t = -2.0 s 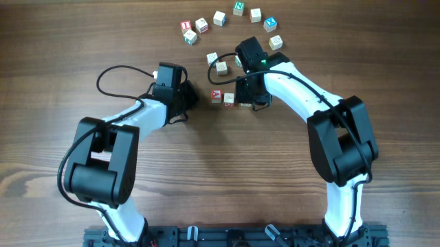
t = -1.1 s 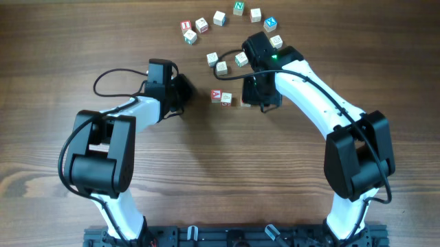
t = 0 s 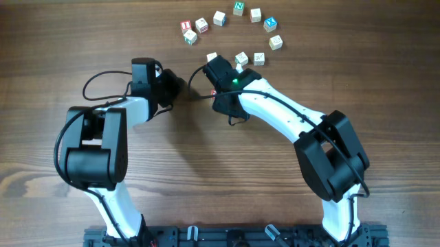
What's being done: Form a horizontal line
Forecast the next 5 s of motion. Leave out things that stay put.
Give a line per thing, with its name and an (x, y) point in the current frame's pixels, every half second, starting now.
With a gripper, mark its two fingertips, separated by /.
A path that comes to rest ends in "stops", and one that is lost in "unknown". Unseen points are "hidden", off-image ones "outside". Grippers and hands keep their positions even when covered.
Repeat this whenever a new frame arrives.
robot's right gripper: (232, 108)/(232, 108) (230, 111)/(230, 111) (228, 108)/(228, 108) (232, 106)/(232, 106) (229, 106)/(229, 106) (227, 104)/(227, 104) (229, 108)/(229, 108) (250, 100)/(250, 100) (265, 99)/(265, 100) (257, 102)/(257, 103) (253, 101)/(254, 101)

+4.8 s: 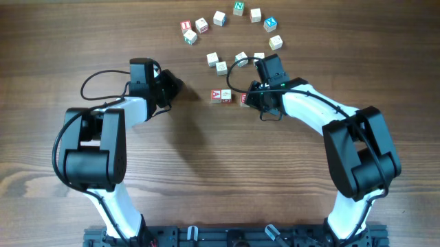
robot's right gripper: (254, 101)/(254, 101) (252, 99)/(253, 99) (252, 97)/(252, 97) (251, 95)/(251, 95) (253, 98)/(254, 98) (252, 108)/(252, 108) (245, 113)/(245, 113) (243, 110)/(244, 110) (243, 108)/(243, 108) stops

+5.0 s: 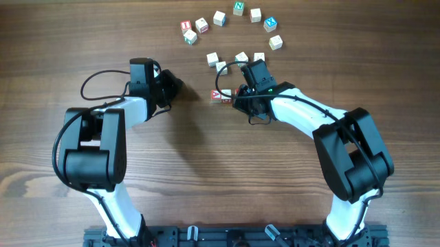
robot's right gripper: (242, 105)/(242, 105) (259, 101)/(259, 102) (256, 92)/(256, 92) (252, 93)/(252, 93) (252, 95)/(252, 95) (250, 96)/(250, 96) (249, 97)/(249, 97) (248, 95)/(248, 95) (258, 84)/(258, 84) (247, 80)/(248, 80) (242, 82)/(242, 82)

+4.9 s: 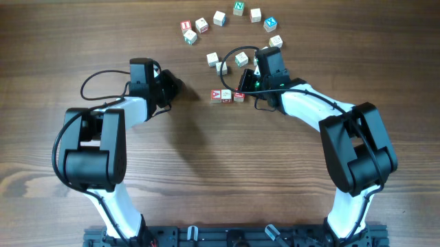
robot's right gripper: (242, 82)/(243, 82) (239, 85)/(240, 85) (242, 88)/(242, 88) (259, 89)/(259, 89) (258, 106)/(258, 106) (244, 107)/(245, 107) (243, 106)/(243, 106) (239, 106)/(240, 106) stops

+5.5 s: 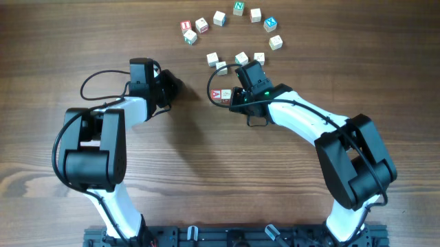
robot's left gripper: (181, 83)/(181, 83) (181, 83)/(181, 83) (180, 83)/(181, 83) (180, 83)/(181, 83) (180, 83)/(181, 83) (180, 83)/(181, 83) (180, 83)/(181, 83) (180, 83)/(181, 83) (180, 83)/(181, 83) (185, 85)/(185, 85) (199, 88)/(199, 88)
robot's right gripper: (238, 103)/(238, 103) (237, 102)/(238, 102) (255, 108)/(255, 108) (256, 92)/(256, 92) (253, 92)/(253, 93) (250, 94)/(250, 94) (247, 93)/(247, 93) stops

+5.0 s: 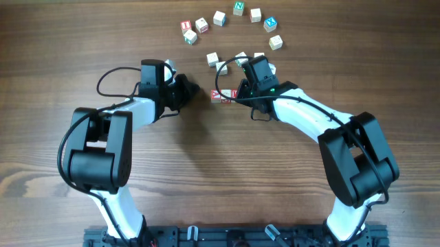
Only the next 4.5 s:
robot's left gripper: (199, 88)/(199, 88) (205, 92)/(205, 92) (208, 93)/(209, 93) stops

